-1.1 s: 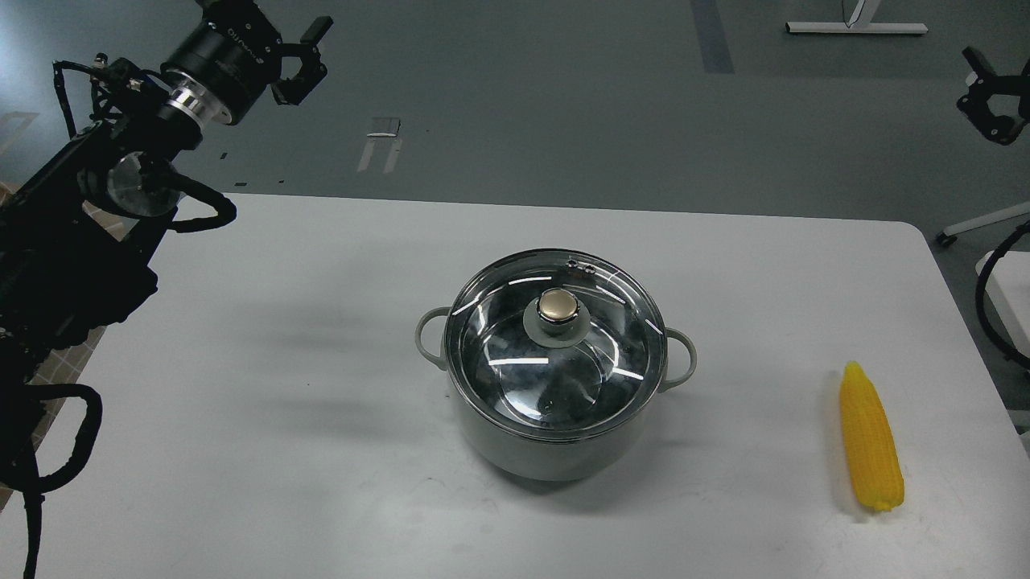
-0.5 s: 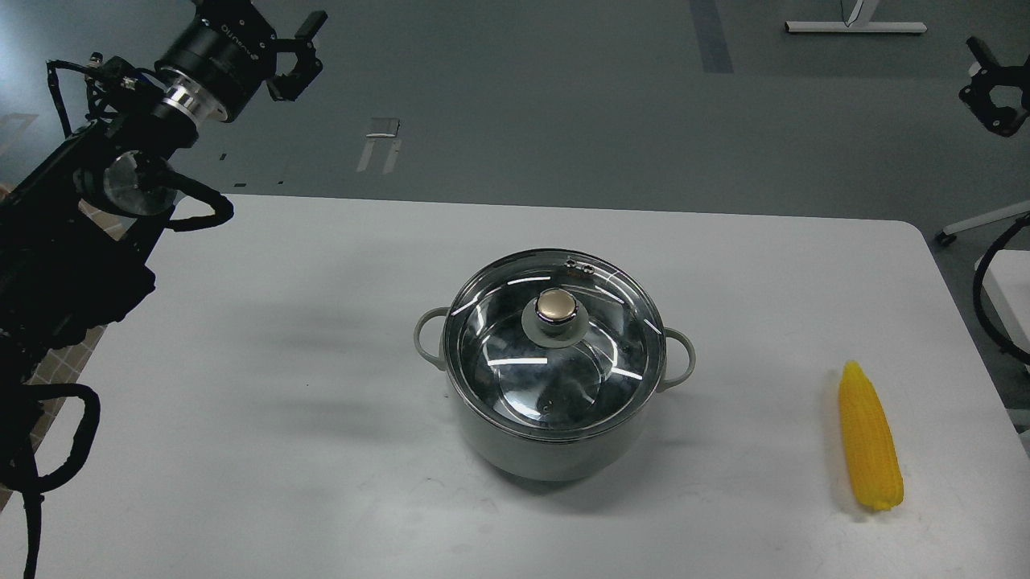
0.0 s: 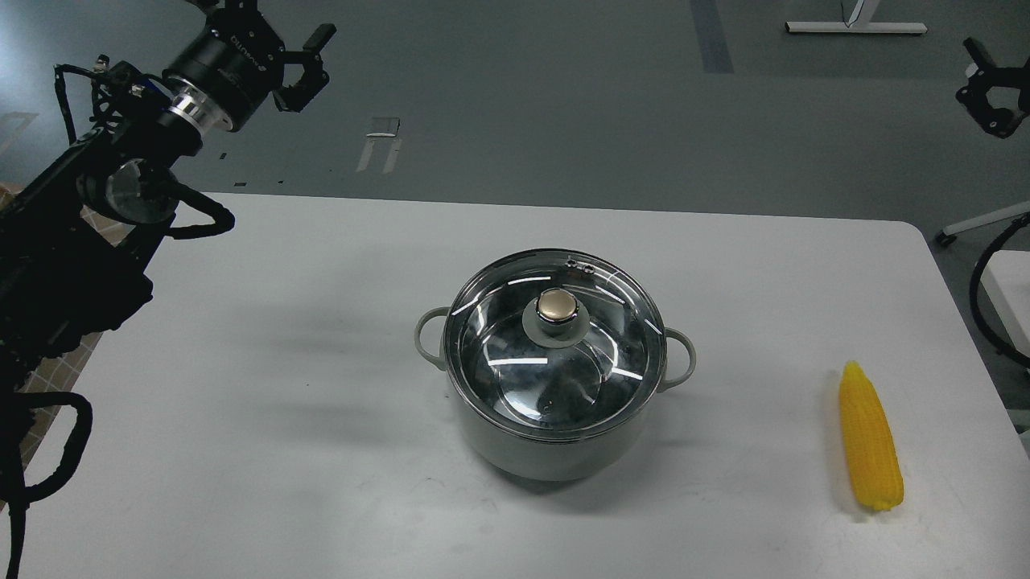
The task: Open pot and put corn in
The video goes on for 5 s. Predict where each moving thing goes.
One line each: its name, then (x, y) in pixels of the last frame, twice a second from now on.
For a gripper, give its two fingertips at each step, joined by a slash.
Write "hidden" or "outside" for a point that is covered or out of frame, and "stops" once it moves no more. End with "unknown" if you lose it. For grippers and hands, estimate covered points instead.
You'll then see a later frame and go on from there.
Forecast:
glass lid with gold knob: (555, 339) (555, 339) (555, 339) (555, 338) (551, 331) (510, 309) (367, 270) (222, 331) (238, 369) (244, 371) (248, 370)
robot's left gripper: outside/(334, 17) (493, 24)/(467, 52) (608, 298)/(577, 244) (579, 323)/(550, 274) (566, 309)/(549, 283) (570, 289)/(559, 269) (356, 241)/(343, 224) (220, 302)/(204, 293) (241, 341)/(224, 334) (251, 346)/(214, 331) (225, 275)/(178, 267)
robot's right gripper: outside/(971, 39) outside/(990, 37) outside/(1021, 20) outside/(1013, 18) outside/(1013, 18) outside/(1011, 25) outside/(1007, 38) outside/(1006, 38) outside/(1005, 39) outside/(990, 52) outside

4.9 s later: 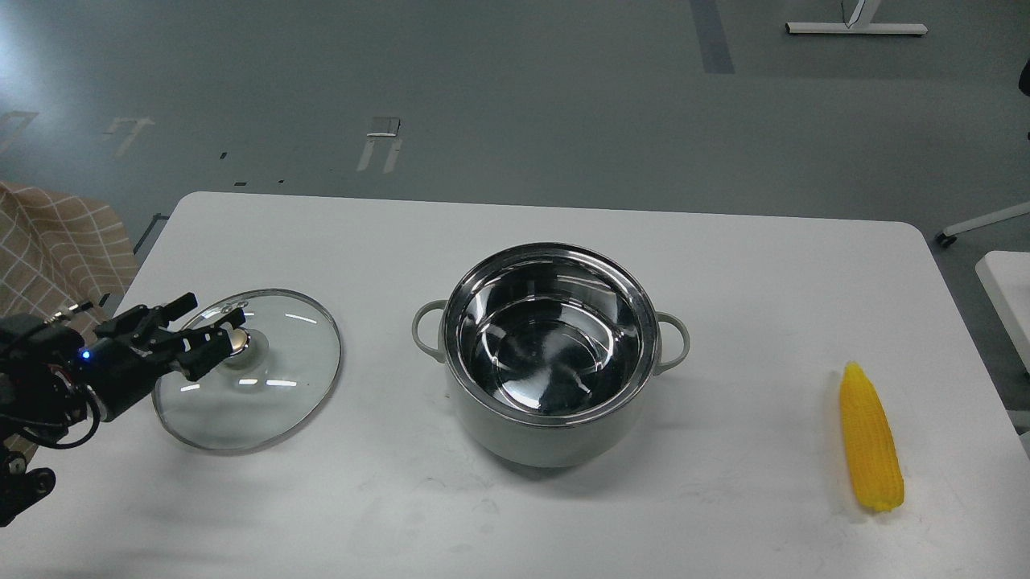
yellow corn cob: (871, 439) (871, 439) (871, 439) (871, 439) (870, 437) (863, 401) (791, 232) (567, 309) (573, 321) (549, 353) (550, 357)
robot's left gripper: (243, 323)/(199, 310) (175, 20)/(168, 63) outside outside outside outside outside stops
robot's right gripper: outside (1026, 86)/(1021, 156) (912, 299)/(976, 319) (842, 398)/(899, 415) (848, 432)/(865, 437) (860, 405)/(860, 405) (752, 211)/(752, 211) (551, 309)/(551, 309) (543, 324)/(588, 315) (540, 275)/(595, 268) outside

